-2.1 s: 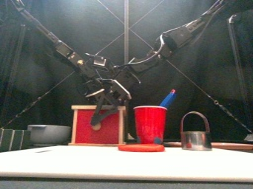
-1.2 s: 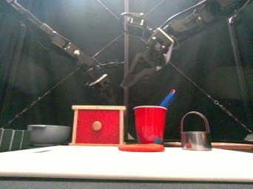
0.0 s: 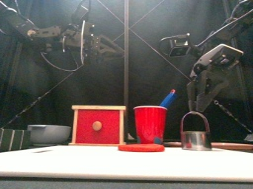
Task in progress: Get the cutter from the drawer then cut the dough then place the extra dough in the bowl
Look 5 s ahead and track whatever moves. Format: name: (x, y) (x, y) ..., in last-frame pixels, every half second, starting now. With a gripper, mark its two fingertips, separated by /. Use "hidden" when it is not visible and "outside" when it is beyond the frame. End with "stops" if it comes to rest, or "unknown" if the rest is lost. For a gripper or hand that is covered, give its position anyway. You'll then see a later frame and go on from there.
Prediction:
round metal cutter with handle: (196, 134) (194, 134) (178, 130) (157, 126) (141, 123) (142, 125) (142, 127) stops
left gripper: (124, 52)/(123, 55) (118, 63)/(117, 67) (115, 69)/(113, 72) (112, 72)/(110, 76) (110, 75)/(108, 79) (110, 76)/(108, 80) (109, 77)/(108, 81) (111, 78)/(109, 82) (120, 78)/(118, 85) (130, 79)/(126, 88) (134, 94)/(130, 102)
right gripper: (200, 112)/(191, 112) (196, 119)/(191, 119) (179, 117)/(176, 117) (159, 113)/(157, 113) (143, 110)/(142, 110) (142, 112)/(142, 111) (142, 113)/(142, 112) (143, 112)/(143, 111) (149, 101)/(151, 103) (156, 91)/(158, 94) (152, 96)/(155, 99)

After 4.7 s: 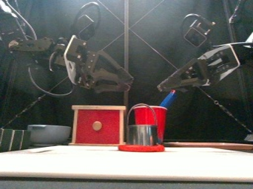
left gripper: (133, 79)/(129, 89) (135, 102)/(130, 109) (136, 116)/(131, 122) (136, 116)/(131, 122) (136, 116)/(131, 122) (135, 117)/(131, 122) (135, 120)/(132, 123) (134, 122)/(133, 124) (134, 124)/(133, 126) (135, 128)/(134, 129) (135, 129)/(134, 130)
right gripper: (158, 87)/(161, 91) (148, 101)/(151, 104) (147, 110)/(149, 113) (149, 108)/(151, 111) (145, 111)/(148, 114) (145, 120)/(148, 123) (144, 123)/(148, 124) (144, 123)/(147, 125) (145, 123)/(149, 125) (146, 127)/(149, 128) (146, 129)/(149, 130)

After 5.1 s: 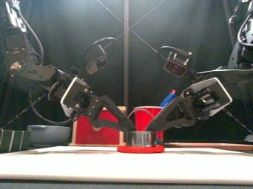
left gripper: (135, 129)/(134, 130) (135, 130)/(134, 131) (136, 130)/(135, 131) (137, 130)/(136, 131) (140, 126)/(136, 129) (143, 123)/(137, 128) (139, 125)/(133, 130) (125, 132)/(123, 135) (124, 137)/(123, 139) (128, 142)/(127, 143) (128, 143)/(127, 144)
right gripper: (145, 129)/(149, 130) (145, 129)/(148, 131) (145, 130)/(148, 131) (145, 129)/(148, 130) (144, 125)/(147, 127) (143, 120)/(146, 124) (143, 117)/(145, 121) (144, 115)/(146, 119) (143, 114)/(146, 118) (141, 114)/(143, 118) (139, 115)/(141, 119)

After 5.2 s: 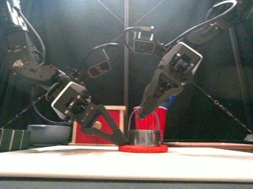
round metal cutter with handle: (144, 132) (145, 125) (156, 102) (183, 104) (170, 112) (149, 119) (144, 125) (143, 128) (144, 124) (144, 120) (145, 126)
left gripper: (128, 143)/(127, 144) (129, 143)/(127, 144) (129, 145)/(127, 145) (129, 145)/(127, 145) (128, 141)/(127, 142) (127, 130)/(125, 132) (121, 127)/(120, 129) (120, 128)/(119, 130) (120, 128)/(119, 130) (120, 128)/(118, 130) (119, 130)/(118, 132)
right gripper: (138, 115)/(141, 119) (140, 110)/(142, 111) (151, 88)/(153, 90) (174, 90)/(176, 91) (163, 97)/(165, 98) (143, 104)/(145, 105) (139, 108)/(141, 110) (137, 112)/(139, 113) (138, 109)/(140, 110) (138, 105)/(140, 106) (139, 110)/(141, 111)

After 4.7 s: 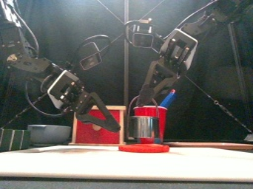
round metal cutter with handle: (144, 120) (145, 129) (145, 130) stops
left gripper: (120, 129)/(118, 131) (119, 131)/(118, 133) (119, 131)/(118, 133) (121, 121)/(120, 124) (123, 110)/(121, 116) (131, 109)/(126, 116) (139, 119)/(134, 125) (137, 125)/(135, 127) (137, 126)/(135, 127) (139, 127)/(137, 128) (141, 128)/(139, 130)
right gripper: (138, 105)/(140, 107) (140, 113)/(142, 114) (140, 114)/(142, 115) (142, 110)/(144, 111) (146, 103)/(148, 105) (149, 104)/(151, 108) (149, 122)/(151, 124) (148, 125)/(151, 127) (149, 120)/(149, 124) (149, 123)/(150, 126) (149, 128)/(151, 129)

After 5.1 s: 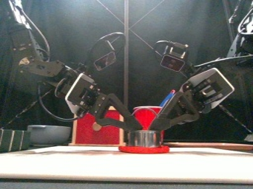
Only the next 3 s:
left gripper: (142, 129)/(140, 130) (142, 130)/(140, 131) (142, 126)/(140, 128) (143, 120)/(136, 126) (131, 118)/(126, 124) (132, 137)/(130, 139) (133, 142)/(132, 144)
right gripper: (149, 129)/(151, 130) (149, 130)/(151, 131) (149, 126)/(152, 128) (145, 121)/(148, 124) (145, 116)/(148, 119) (144, 116)/(147, 119) (143, 120)/(145, 123)

